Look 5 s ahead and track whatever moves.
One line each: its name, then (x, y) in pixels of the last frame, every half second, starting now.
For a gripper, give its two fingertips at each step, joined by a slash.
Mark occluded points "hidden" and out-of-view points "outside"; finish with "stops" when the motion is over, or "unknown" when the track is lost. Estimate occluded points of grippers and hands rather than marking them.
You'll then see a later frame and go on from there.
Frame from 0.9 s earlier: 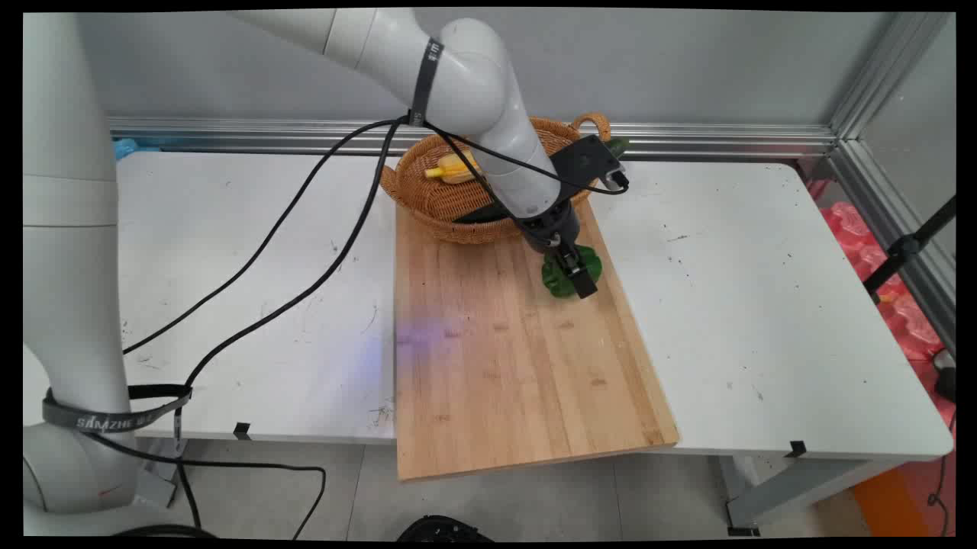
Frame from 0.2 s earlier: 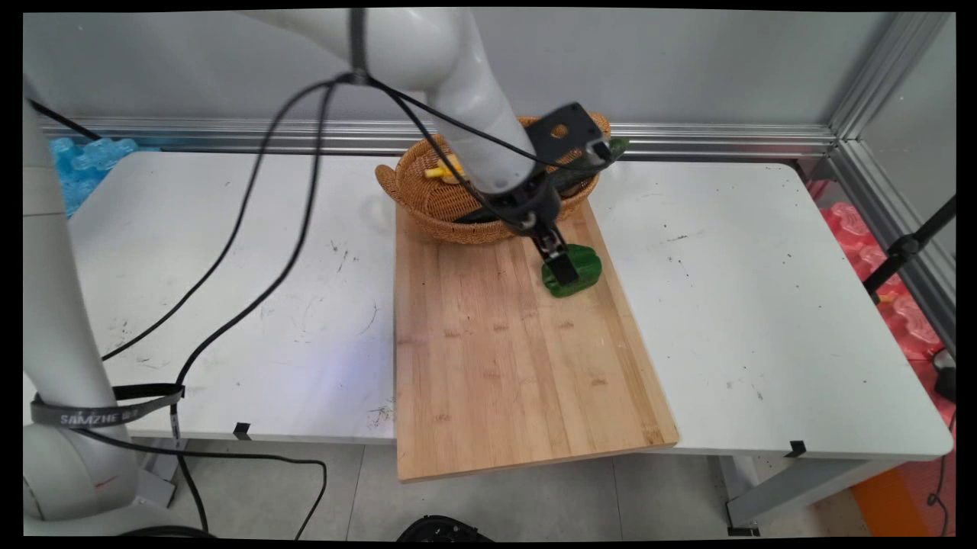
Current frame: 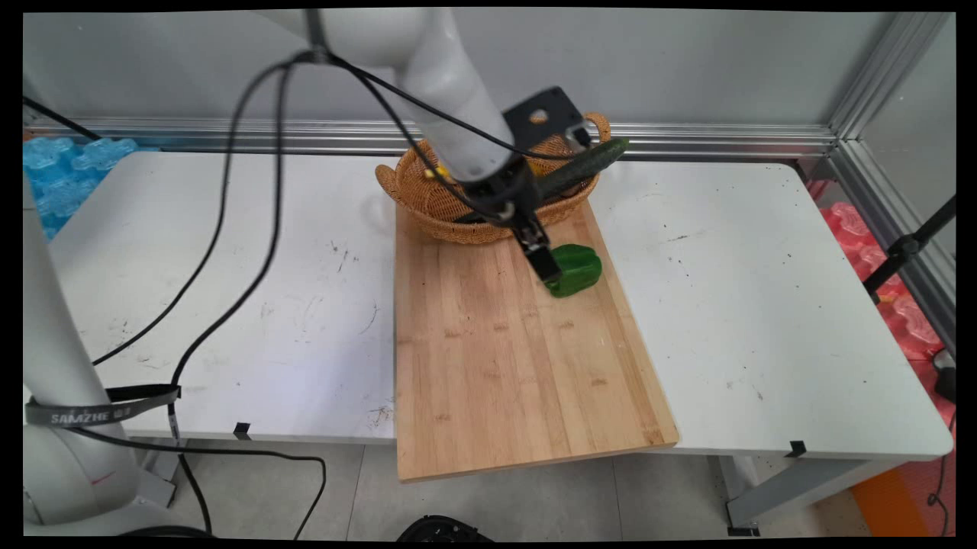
long dark green cucumber: (547, 185) (547, 185) (547, 185) (547, 185) (547, 185) (547, 185) (547, 185) (547, 185) (547, 185) (545, 183) (545, 162)
black robot gripper: (551, 279)/(540, 250) (478, 262)/(486, 256) (406, 239)/(423, 238) (414, 208)/(431, 207) (432, 183)/(449, 181) (488, 170)/(497, 168) (524, 180)/(518, 166) (537, 190)/(525, 170) (550, 200)/(533, 174) (547, 192)/(539, 178) (554, 168)/(547, 156)

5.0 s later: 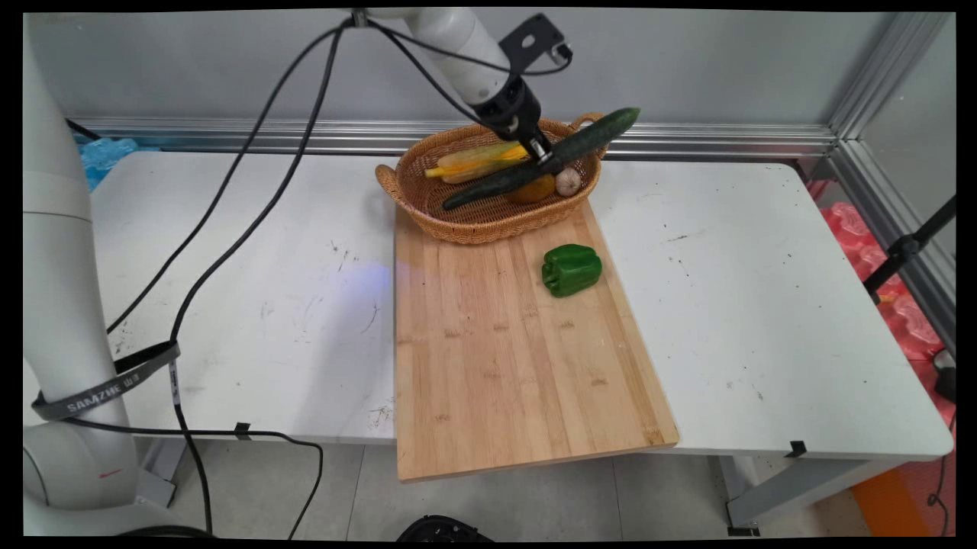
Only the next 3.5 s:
long dark green cucumber: (545, 162) (553, 139) (550, 171) (548, 244) (541, 309) (531, 352) (524, 371) (522, 377)
black robot gripper: (554, 168)/(547, 156) (566, 147)/(558, 134) (567, 183)/(559, 166) (565, 256)/(556, 237) (563, 323)/(553, 301) (559, 368)/(549, 344) (561, 393)/(544, 359) (565, 404)/(542, 360)

